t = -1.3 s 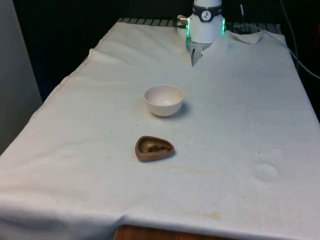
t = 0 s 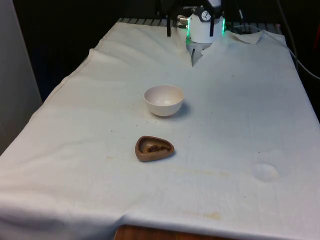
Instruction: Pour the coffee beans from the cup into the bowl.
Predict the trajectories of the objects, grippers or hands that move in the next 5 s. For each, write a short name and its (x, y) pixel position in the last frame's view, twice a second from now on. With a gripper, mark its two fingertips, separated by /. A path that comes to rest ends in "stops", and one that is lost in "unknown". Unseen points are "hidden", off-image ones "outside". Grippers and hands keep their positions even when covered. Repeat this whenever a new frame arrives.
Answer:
black two-finger gripper: (169, 36)/(211, 36) (155, 54)/(196, 54) (140, 72)/(182, 72) (127, 89)/(168, 90) (120, 106)/(160, 108) (118, 118)/(157, 120) (118, 121)/(157, 124) (117, 125)/(155, 127) (115, 129)/(154, 131) (114, 134)/(153, 136) (114, 139)/(153, 140)

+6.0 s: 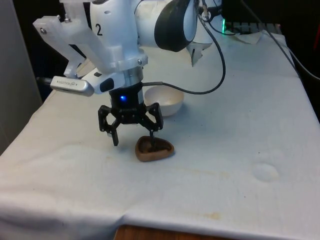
brown wooden cup: (154, 149) (153, 149) (151, 149) (150, 148) (150, 148) (150, 148) (148, 141) (145, 133) (141, 123) (141, 114) (142, 104)
pile of coffee beans: (158, 149) (156, 148) (154, 148) (153, 147) (153, 147) (153, 147) (150, 140) (147, 131) (143, 121) (142, 113) (144, 102)
black two-finger gripper: (116, 145)/(154, 148) (122, 147)/(148, 149) (128, 149)/(142, 150) (131, 151)/(138, 151) (131, 151)/(138, 151) (131, 151)/(138, 151) (128, 144)/(135, 144) (124, 135)/(131, 135) (120, 125)/(127, 125) (119, 116)/(126, 116) (122, 105)/(129, 105)

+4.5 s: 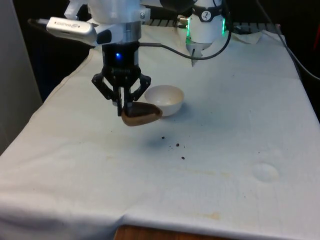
brown wooden cup: (141, 114) (142, 104) (146, 95) (147, 89) (145, 81) (144, 77) (144, 73) (143, 70) (142, 69) (140, 67) (139, 65)
pile of coffee beans: (142, 113) (144, 102) (148, 94) (149, 87) (147, 80) (146, 76) (145, 72) (145, 69) (143, 68) (142, 66) (141, 64)
black two-finger gripper: (119, 116)/(126, 116) (122, 105)/(129, 105) (126, 97)/(133, 97) (127, 89)/(134, 89) (125, 82)/(132, 82) (124, 76)/(131, 76) (124, 72)/(131, 72) (124, 68)/(131, 68) (123, 65)/(130, 66) (122, 62)/(128, 63) (122, 59)/(128, 61)

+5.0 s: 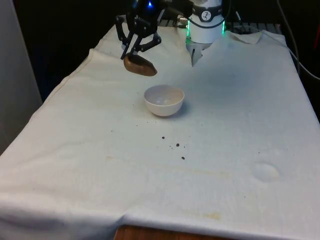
brown wooden cup: (139, 65) (142, 67) (147, 68) (150, 65) (152, 60) (156, 55) (158, 51) (157, 48) (157, 44) (156, 40) (159, 35)
pile of coffee beans: (141, 64) (144, 65) (149, 67) (151, 64) (155, 60) (161, 58) (166, 59) hidden hidden (169, 82) (165, 99)
black two-finger gripper: (122, 59)/(128, 61) (126, 59)/(132, 61) (131, 58)/(138, 61) (135, 54)/(141, 57) (140, 47)/(145, 51) (145, 39)/(149, 44) (149, 33)/(153, 38) (149, 30)/(153, 35) (151, 25)/(154, 30) (152, 20)/(155, 26) (156, 14)/(158, 20)

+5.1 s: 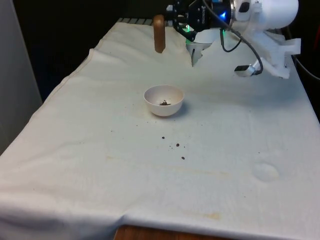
brown wooden cup: (159, 34) (162, 28) (164, 26) (166, 23) (166, 26) (165, 31) (164, 36) (165, 41) (168, 45) (171, 52) (174, 59)
black two-finger gripper: (157, 13)/(158, 19) (162, 7)/(163, 13) (165, 4)/(165, 10) (167, 2)/(168, 8) (167, 4)/(167, 10) (164, 9)/(165, 15) (162, 14)/(163, 20) (161, 19)/(163, 25) (162, 23)/(164, 29) (163, 31)/(166, 37) (165, 39)/(169, 45)

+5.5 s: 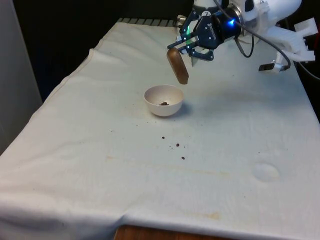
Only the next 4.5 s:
brown wooden cup: (178, 66) (179, 71) (182, 79) (185, 89) (187, 95) (189, 102) (191, 106) (193, 110) (194, 114) (194, 118)
black two-finger gripper: (167, 47)/(171, 53) (168, 53)/(173, 58) (169, 63)/(174, 67) (170, 74)/(175, 79) (172, 82)/(178, 85) (174, 89)/(180, 92) (175, 95)/(181, 98) (176, 101)/(182, 103) (176, 106)/(183, 108) (175, 112)/(182, 113)

